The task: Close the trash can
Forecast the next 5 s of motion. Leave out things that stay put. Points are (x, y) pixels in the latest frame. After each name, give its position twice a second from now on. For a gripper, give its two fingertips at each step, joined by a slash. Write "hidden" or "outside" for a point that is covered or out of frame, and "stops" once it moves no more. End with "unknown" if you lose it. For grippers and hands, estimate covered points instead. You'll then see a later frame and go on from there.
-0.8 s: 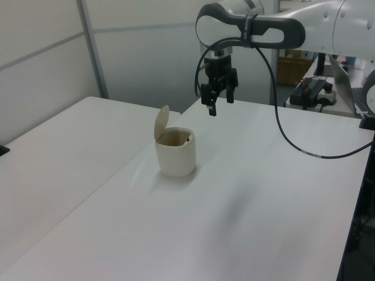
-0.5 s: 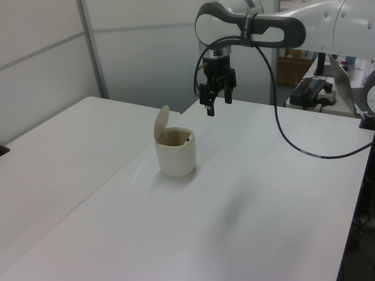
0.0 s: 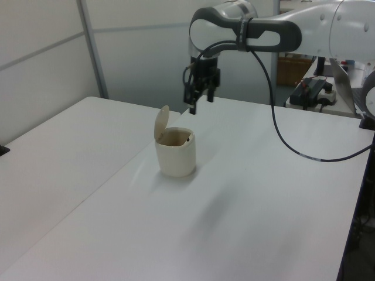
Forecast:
cream trash can lid: (162, 124) (162, 124) (162, 124) (162, 124) (162, 124) (163, 124) (168, 127) (172, 134) (173, 138) (171, 133) (165, 126)
gripper: (210, 102)/(193, 113) (177, 108)/(160, 118) (162, 104)/(143, 114) (157, 105)/(142, 113) (152, 109)/(147, 112) (159, 107)/(158, 107) (169, 119)/(169, 119) (180, 129)/(180, 129) (183, 136)/(183, 137) (181, 132)/(180, 133) (183, 108)/(173, 115)

